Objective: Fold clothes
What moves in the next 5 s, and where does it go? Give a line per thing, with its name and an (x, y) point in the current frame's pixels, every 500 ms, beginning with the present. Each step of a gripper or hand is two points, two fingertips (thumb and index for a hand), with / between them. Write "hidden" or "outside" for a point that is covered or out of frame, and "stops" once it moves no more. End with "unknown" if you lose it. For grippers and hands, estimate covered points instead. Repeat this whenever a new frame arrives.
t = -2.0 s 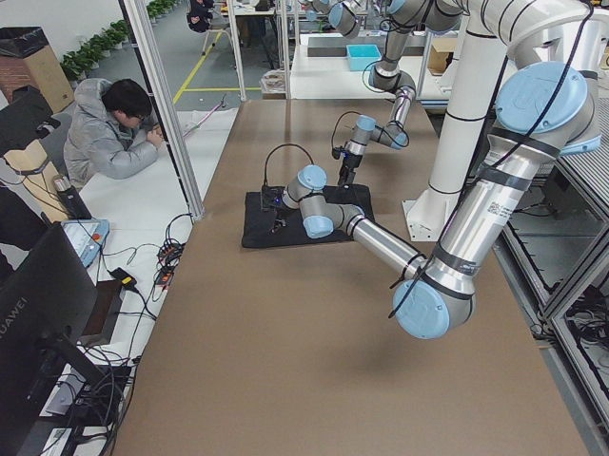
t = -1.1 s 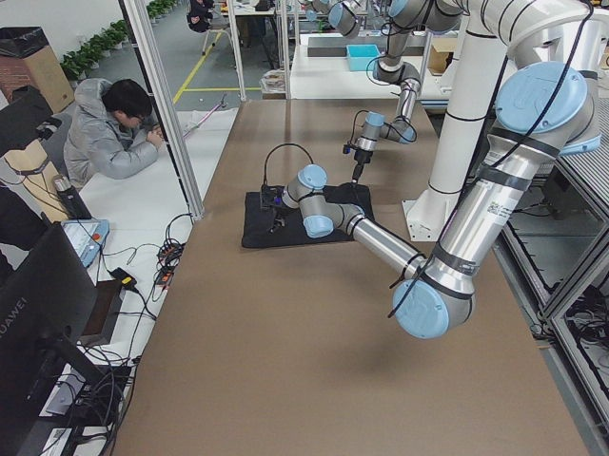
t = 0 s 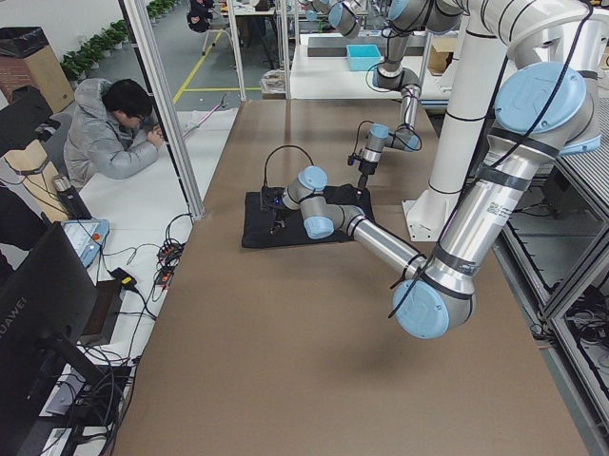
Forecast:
left gripper: (270, 234)/(274, 230) (271, 233)/(275, 229) (272, 232)/(276, 229) (279, 231)/(283, 228) (318, 231)/(319, 228) (356, 232)/(355, 227) (376, 236)/(374, 231) (382, 242)/(378, 238) (387, 249)/(382, 244) (388, 247)/(384, 244) (386, 237)/(384, 235)
human hand: (160, 133)/(165, 139) (160, 133)/(165, 139) (160, 133)/(165, 139) (160, 133)/(165, 139) (160, 133)/(165, 139) (160, 133)/(165, 139) (160, 133)/(165, 139) (160, 133)/(165, 139) (160, 133)/(165, 139) (162, 137)/(167, 142) (167, 143)/(171, 148)

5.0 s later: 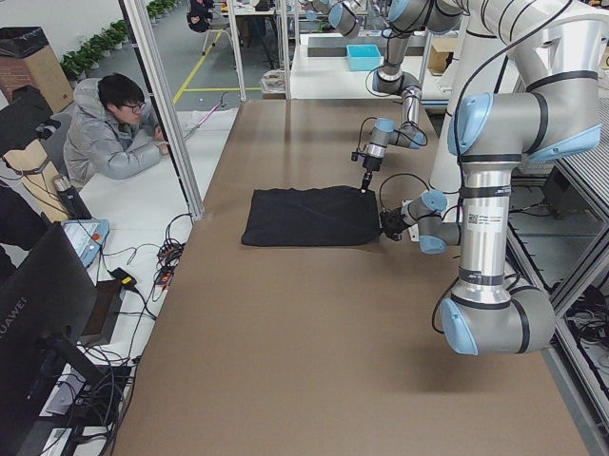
black garment: (310, 217) (326, 216) (328, 215) (326, 214) (320, 214) (315, 214) (310, 215) stops
left gripper: (385, 237)/(383, 236) (392, 228)/(390, 226) (384, 218)/(382, 216) (373, 208)/(371, 206) (353, 207)/(351, 206) (333, 208)/(331, 206) (315, 208)/(313, 206) (312, 212)/(310, 209) (309, 216)/(307, 212) (304, 228)/(302, 224) (297, 262)/(291, 258)
right gripper: (362, 192)/(364, 193) (379, 187)/(381, 188) (375, 180)/(377, 181) (366, 173)/(369, 174) (349, 175)/(352, 176) (331, 177)/(334, 178) (315, 180)/(318, 181) (312, 181)/(315, 182) (309, 182)/(313, 183) (307, 178)/(311, 179) (307, 161)/(312, 161)

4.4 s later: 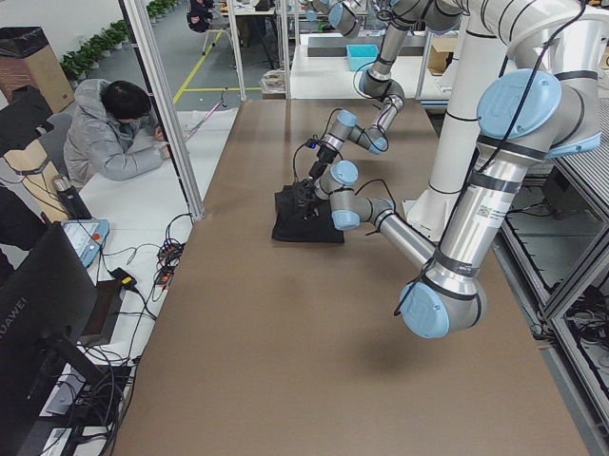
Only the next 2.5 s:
left gripper: (306, 219)/(304, 215) (299, 253)/(294, 249) (291, 287)/(283, 283) (283, 321)/(272, 318) (273, 369)/(264, 365) (264, 418)/(257, 413)
right gripper: (306, 182)/(311, 184) (307, 165)/(311, 166) (308, 148)/(312, 147) (308, 130)/(312, 129) (310, 116)/(313, 114) (311, 102)/(315, 100)

